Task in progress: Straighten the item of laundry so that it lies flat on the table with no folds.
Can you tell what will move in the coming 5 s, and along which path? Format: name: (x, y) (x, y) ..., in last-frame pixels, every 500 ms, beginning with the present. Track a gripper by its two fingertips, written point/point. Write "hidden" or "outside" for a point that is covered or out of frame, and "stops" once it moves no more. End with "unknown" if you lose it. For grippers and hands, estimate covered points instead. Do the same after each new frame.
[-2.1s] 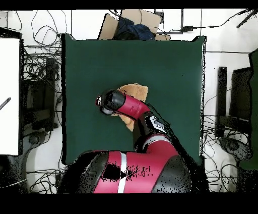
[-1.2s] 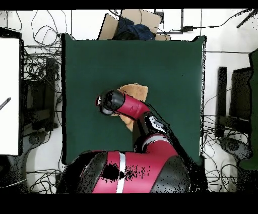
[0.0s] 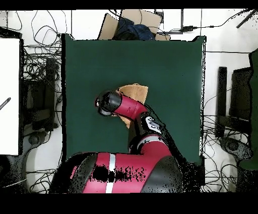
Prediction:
gripper: (100, 104)/(108, 106) (101, 106)/(108, 108) (101, 106)/(108, 108) (101, 106)/(108, 108) (101, 106)/(108, 108) (101, 106)/(108, 108) (101, 106)/(108, 108) (101, 106)/(108, 108) (101, 106)/(108, 108) (101, 107)/(108, 108) (107, 108)/(107, 108)

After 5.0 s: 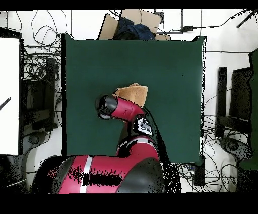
gripper: (107, 108)/(107, 108) (108, 109)/(108, 109) (109, 109)/(109, 109) (114, 113)/(114, 113) (116, 117)/(116, 117) (116, 125)/(116, 125) (117, 124)/(117, 124) (117, 125)/(117, 125) (118, 125)/(118, 125) (122, 121)/(122, 121) (121, 123)/(121, 123)

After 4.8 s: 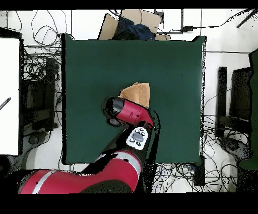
gripper: (122, 120)/(122, 120) (117, 129)/(117, 129) (121, 121)/(121, 121) (126, 104)/(126, 104) (124, 103)/(124, 103) (123, 101)/(123, 101) (123, 105)/(123, 105) (124, 110)/(124, 110) (124, 113)/(124, 113) (124, 116)/(124, 116) (123, 122)/(123, 122)

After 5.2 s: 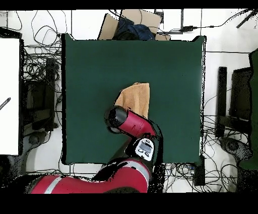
gripper: (122, 124)/(122, 124) (117, 131)/(117, 131) (119, 131)/(119, 131) (120, 130)/(120, 130) (120, 135)/(120, 135) (125, 136)/(125, 136) (129, 137)/(129, 137) (128, 138)/(128, 138) (130, 133)/(130, 133) stops

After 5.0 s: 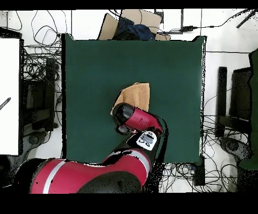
gripper: (129, 131)/(129, 131) (129, 130)/(129, 130) (128, 128)/(128, 128) (128, 125)/(128, 125) (130, 123)/(130, 123) (130, 122)/(130, 122) (130, 121)/(130, 121) (129, 120)/(129, 120) (122, 124)/(122, 124) (119, 131)/(119, 131) (118, 141)/(118, 141)

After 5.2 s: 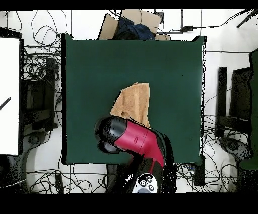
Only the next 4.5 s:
gripper: (117, 144)/(117, 144) (120, 149)/(120, 149) (120, 149)/(120, 149) (117, 149)/(117, 149) (118, 146)/(118, 146) (120, 139)/(120, 139) (122, 133)/(122, 133) (123, 128)/(123, 128) (122, 127)/(122, 127) (119, 125)/(119, 125)

